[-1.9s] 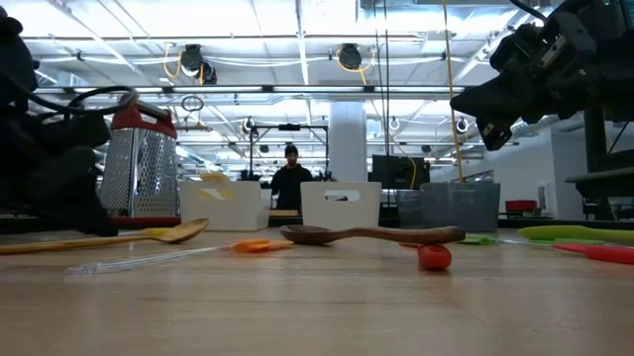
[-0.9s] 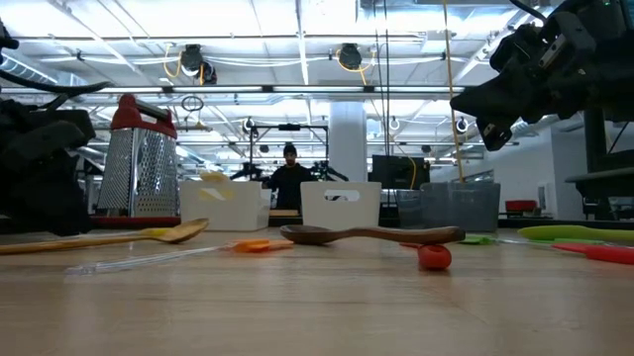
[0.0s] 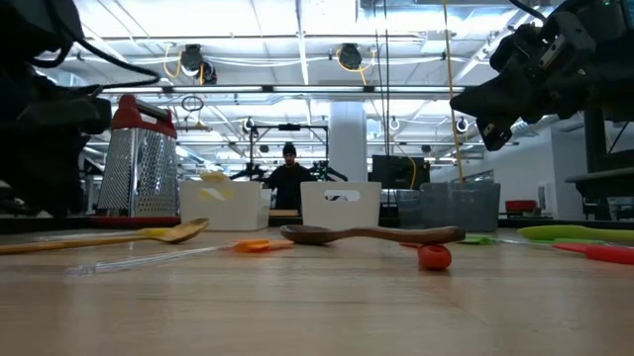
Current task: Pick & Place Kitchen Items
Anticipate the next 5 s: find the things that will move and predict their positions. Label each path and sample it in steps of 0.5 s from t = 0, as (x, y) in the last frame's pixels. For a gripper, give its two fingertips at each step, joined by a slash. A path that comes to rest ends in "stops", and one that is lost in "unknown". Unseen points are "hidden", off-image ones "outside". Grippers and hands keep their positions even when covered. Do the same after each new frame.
robot's left gripper: (65, 217)/(80, 211) (61, 224)/(77, 217) (70, 230)/(85, 225) (36, 252)/(46, 253) (56, 251)/(56, 251) (58, 251)/(58, 251) (63, 231)/(63, 231) (70, 210)/(78, 206) (49, 218)/(63, 211) (70, 238)/(83, 231) (90, 250)/(92, 253)

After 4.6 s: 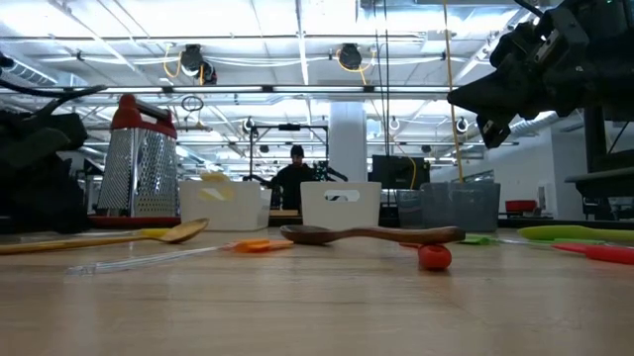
robot's left gripper: (75, 240)/(88, 234) (94, 251)/(96, 253) (103, 252)/(104, 252) (107, 249)/(108, 249) (109, 236)/(116, 234) (131, 213)/(140, 209) (161, 209)/(171, 207) (162, 216)/(176, 210) (165, 215)/(180, 208) (162, 220)/(173, 213) (156, 237)/(170, 237)

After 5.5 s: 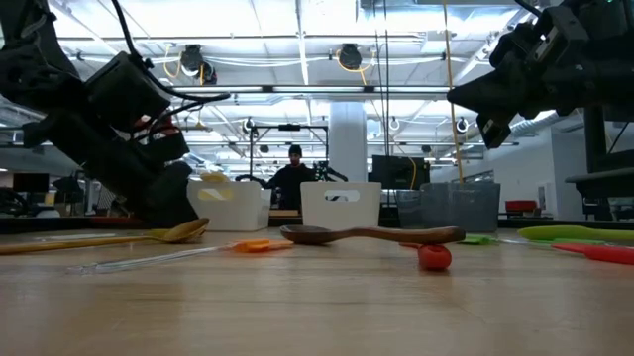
yellow-handled utensil with clear end: (107, 235) (106, 234) (103, 230) (101, 204) (138, 93) hidden hidden hidden hidden hidden hidden
robot's left gripper: (167, 258)/(180, 259) (163, 261)/(172, 262) (167, 258)/(168, 259) (170, 233)/(171, 232) (223, 111)/(224, 109) outside outside outside outside outside outside
robot's right gripper: (446, 95)/(446, 95) (447, 95)/(447, 95) (447, 95)/(447, 95) (447, 95)/(447, 95) (447, 95)/(447, 95) (443, 85)/(443, 85) (449, 7)/(449, 8) outside/(409, 5) outside/(377, 4) outside/(361, 19) outside/(361, 12)

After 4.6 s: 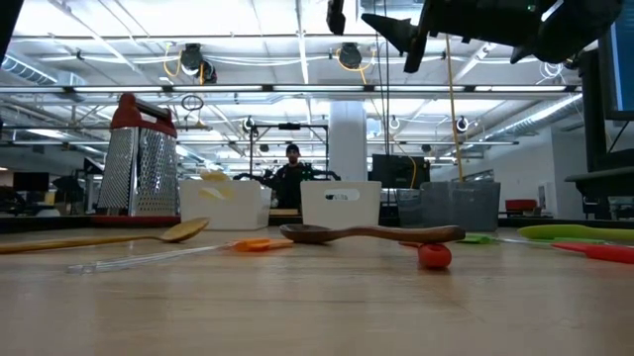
yellow-handled utensil with clear end: hidden hidden hidden hidden (352, 3) (358, 4) (356, 8) (385, 51) (413, 93) (439, 132) (430, 151)
robot's left gripper: outside outside outside outside outside outside outside outside (342, 59)/(353, 29) (338, 66)/(350, 38) (340, 63)/(352, 35)
robot's right gripper: outside/(361, 17) outside/(361, 11) outside/(363, 6) outside/(362, 4) outside/(362, 4) (362, 1)/(362, 3) (361, 11)/(360, 12) (358, 47)/(358, 48) (384, 86)/(384, 86) (436, 134)/(436, 134) (429, 159)/(430, 160)

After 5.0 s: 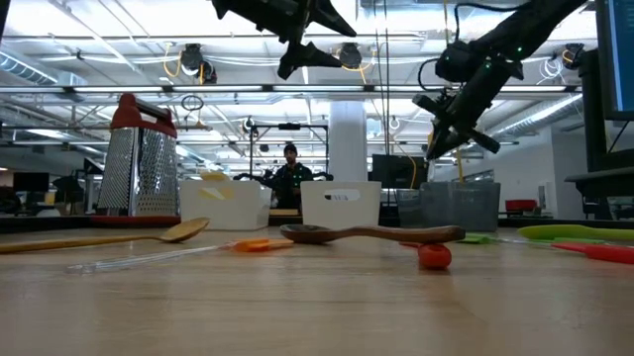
yellow-handled utensil with clear end: (430, 151) (446, 150) (448, 150) (451, 160) (452, 165) (446, 202) stops
robot's left gripper: (340, 63)/(352, 35) (341, 63)/(352, 34) (341, 63)/(352, 34) (341, 63)/(352, 34) (341, 63)/(352, 34) (341, 63)/(352, 34) (347, 54)/(357, 23) (355, 41)/(365, 8) (337, 25)/outside (250, 21)/outside (187, 24)/outside
robot's right gripper: (429, 159)/(430, 160) (440, 155)/(440, 155) (433, 156)/(434, 156) (432, 163)/(432, 164) (435, 165)/(437, 166) (436, 166)/(444, 172) (426, 132)/(429, 135) (421, 79)/(421, 79) (431, 62)/(431, 62) (442, 75)/(442, 75) (468, 102)/(468, 103)

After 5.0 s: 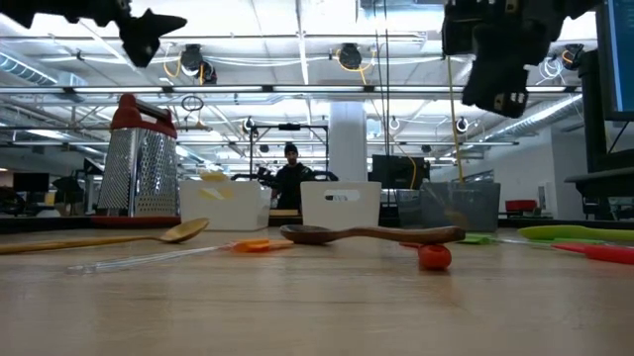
robot's left gripper: (187, 24)/outside (173, 45)/(155, 3) (173, 47)/(156, 4) (173, 47)/(155, 4) (171, 51)/(154, 9) stops
robot's right gripper: (468, 102)/(468, 103) (539, 165)/(539, 165) (529, 188)/(529, 188) (504, 185)/(505, 185) (502, 185)/(503, 186) (500, 179)/(511, 191) (495, 192)/(501, 204) (486, 219)/(492, 224) (512, 259)/(515, 258) (525, 272)/(528, 266) (511, 268)/(518, 264)

